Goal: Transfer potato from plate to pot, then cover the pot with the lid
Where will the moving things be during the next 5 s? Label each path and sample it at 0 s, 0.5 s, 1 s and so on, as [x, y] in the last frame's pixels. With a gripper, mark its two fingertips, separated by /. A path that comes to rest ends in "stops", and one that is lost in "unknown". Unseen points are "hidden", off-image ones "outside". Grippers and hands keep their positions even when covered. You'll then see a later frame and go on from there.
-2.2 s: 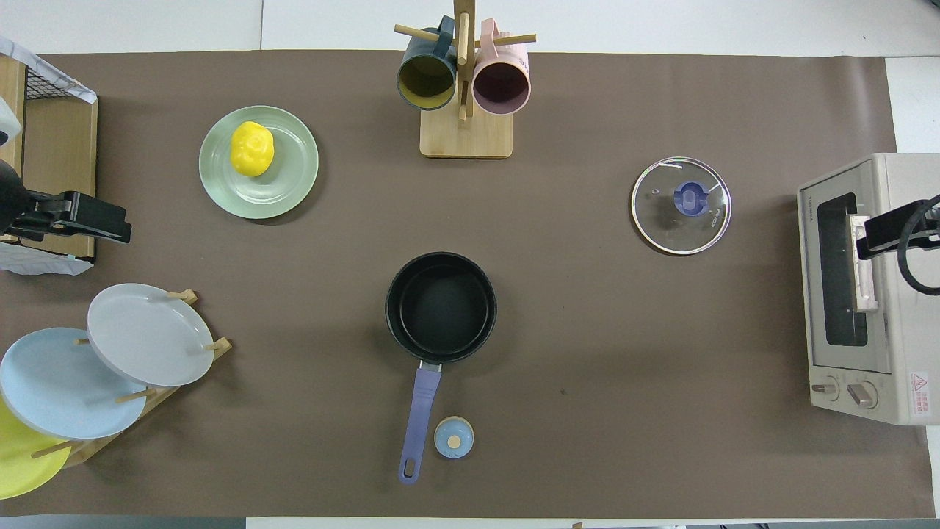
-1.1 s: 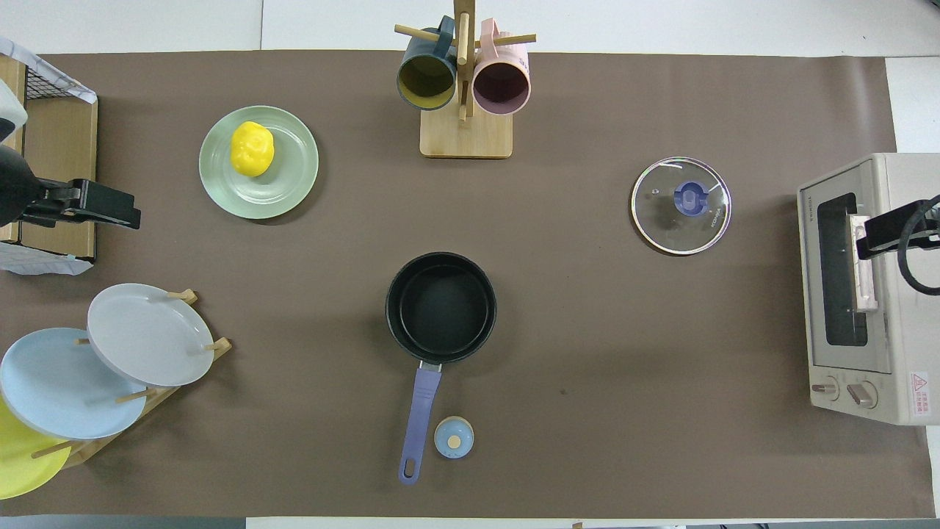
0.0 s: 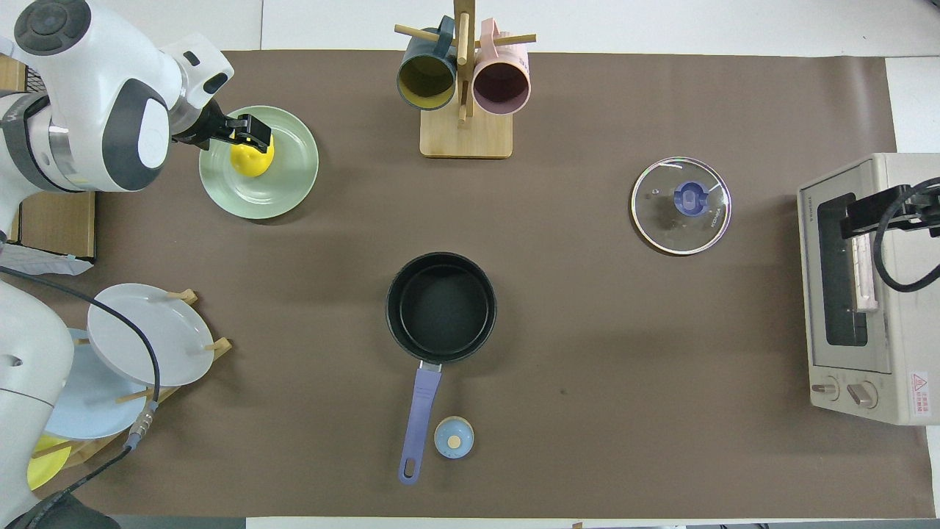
yellow potato: [253, 148] [253, 148] [253, 148] [253, 148] [250, 147] [232, 145] [276, 214] [366, 290] [429, 318] [442, 324] [446, 326]
robot's left gripper: [261, 145]/[208, 142] [265, 139]/[213, 136] [271, 141]/[221, 138] [274, 145]/[224, 142] [268, 146]/[233, 143] [255, 134]/[217, 134] [288, 186]/[239, 193] [399, 279]/[352, 291] [447, 293]/[407, 306] [459, 308]/[421, 320] [462, 311]/[425, 322]
robot's right gripper: [931, 228]/[848, 229] [821, 188]/[753, 193] [732, 190]/[677, 196] [721, 184]/[669, 192] [713, 182]/[662, 190] [709, 183]/[660, 197] [709, 188]/[662, 206] [711, 186]/[664, 204] [709, 185]/[665, 202] stops

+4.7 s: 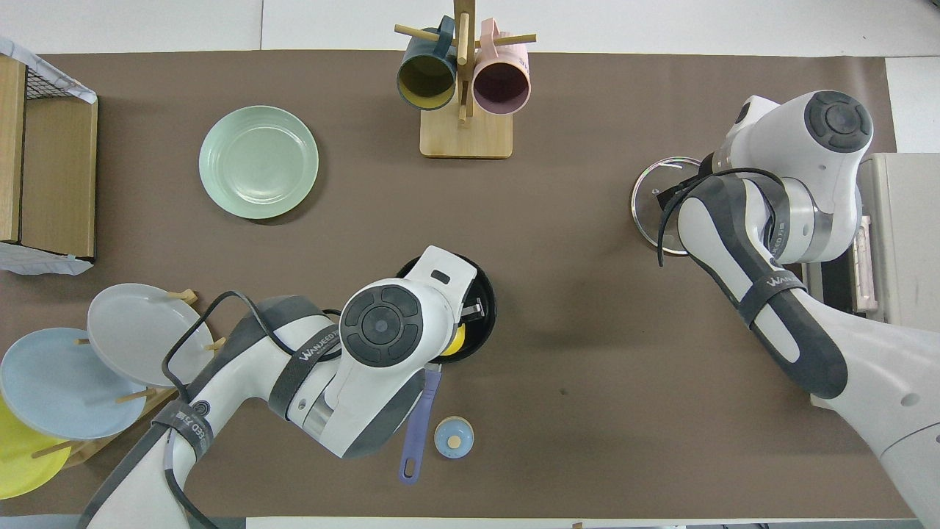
glass lid with blue knob: [680, 206] [682, 209] [683, 212] [685, 217] [687, 222] [687, 222] [687, 222] [686, 223] [686, 224] [690, 221] [637, 219]
robot's left gripper: [461, 312]/[423, 324] [463, 310]/[427, 322] [464, 309]/[428, 320] [470, 308]/[426, 321] [470, 303]/[419, 318] [416, 258]/[354, 278] [310, 222]/[239, 236] [235, 220]/[158, 221] [204, 225]/[124, 225] [178, 236]/[96, 238] [177, 242]/[94, 244]
robot's right gripper: [706, 184]/[665, 201] [699, 187]/[669, 199] [699, 187]/[669, 199] [693, 191]/[672, 199] [693, 190]/[670, 200] [706, 196]/[660, 215] [709, 205]/[665, 224] [703, 210]/[672, 223] [702, 212]/[672, 225] [703, 211]/[673, 223] [652, 208]/[618, 216]

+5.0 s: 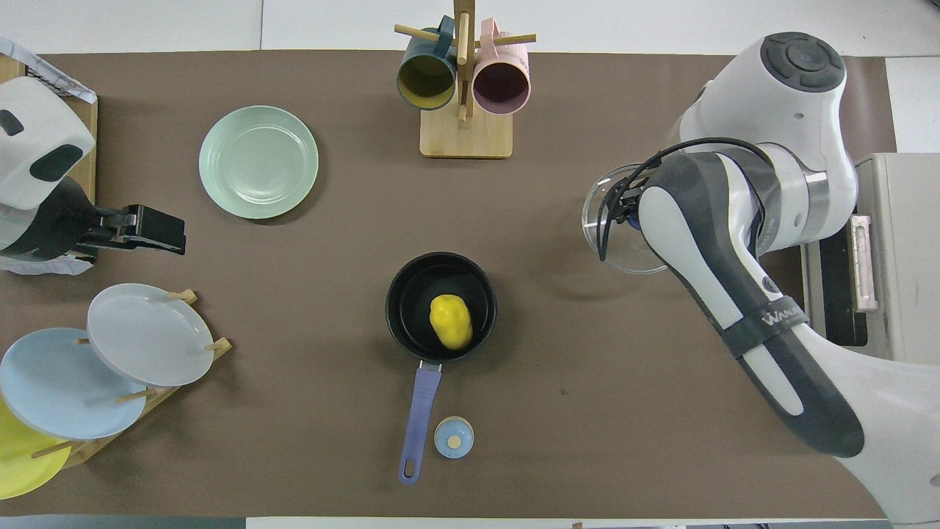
glass lid with blue knob: [637, 219] [524, 241] [442, 280] [429, 296] [436, 303] stops
robot's left gripper: [177, 242]/[94, 244] [171, 238]/[88, 239] [149, 237]/[67, 238] [149, 241]/[68, 241] [154, 242]/[73, 241] [157, 243]/[77, 241] [171, 245]/[91, 242] stops
robot's right gripper: [652, 208]/[618, 216] [540, 232]/[502, 233] [456, 275]/[415, 274] [444, 290]/[405, 288] [450, 298]/[412, 297] [451, 301]/[414, 299] [450, 302]/[413, 300] [450, 303]/[413, 300] [454, 304]/[413, 301] [457, 303]/[409, 299] [497, 268]/[436, 263]

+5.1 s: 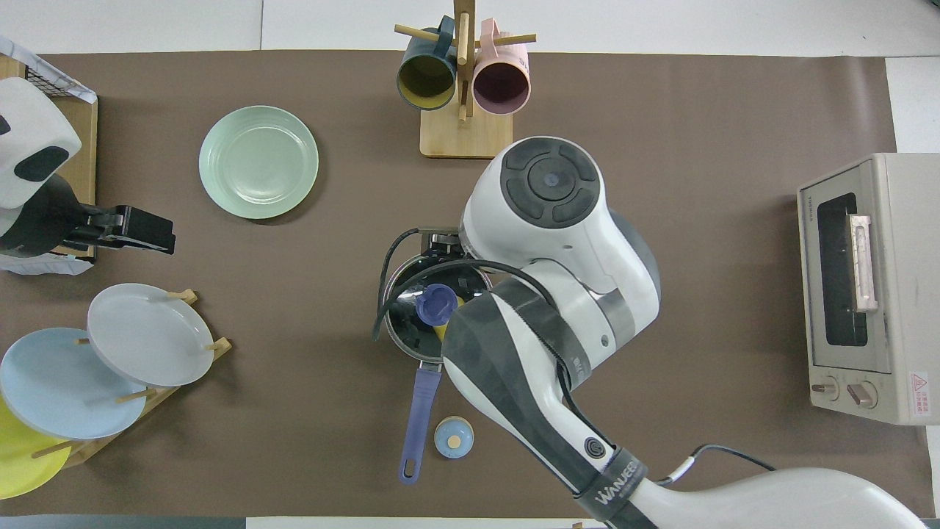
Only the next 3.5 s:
robot's right gripper: [506, 260]/[444, 255] [643, 219]/[572, 217] [804, 238]/[722, 242] [844, 229]/[766, 241] [877, 235]/[797, 247] [899, 237]/[818, 245] stops

